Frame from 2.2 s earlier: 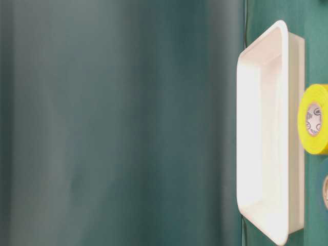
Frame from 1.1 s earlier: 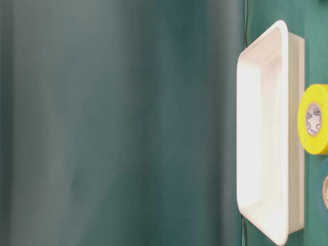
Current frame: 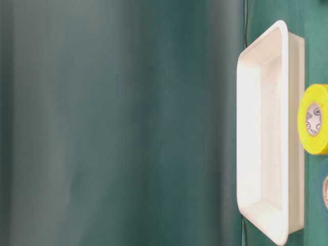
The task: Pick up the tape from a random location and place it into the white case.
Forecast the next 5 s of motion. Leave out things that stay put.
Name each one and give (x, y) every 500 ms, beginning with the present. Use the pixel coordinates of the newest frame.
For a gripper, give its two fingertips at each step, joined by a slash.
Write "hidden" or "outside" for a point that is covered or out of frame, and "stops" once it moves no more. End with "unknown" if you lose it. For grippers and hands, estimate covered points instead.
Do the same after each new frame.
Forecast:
blue tape roll: hidden hidden hidden hidden hidden hidden (133, 237) (129, 196) (125, 155) (125, 147) (140, 145)
black gripper: outside outside outside outside outside outside outside outside (130, 147)/(125, 146) (130, 147)/(125, 146) (146, 145)/(140, 144)

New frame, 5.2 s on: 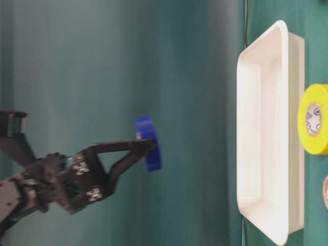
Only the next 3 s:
blue tape roll: (148, 144) (212, 146) (245, 148) (259, 148) (266, 148) (273, 149) (273, 149)
black gripper: (155, 144)/(149, 143) (224, 144)/(214, 144) (258, 145)/(246, 145) (272, 146)/(259, 146) (275, 146)/(256, 146) (278, 146)/(254, 146) (251, 149)/(230, 149)

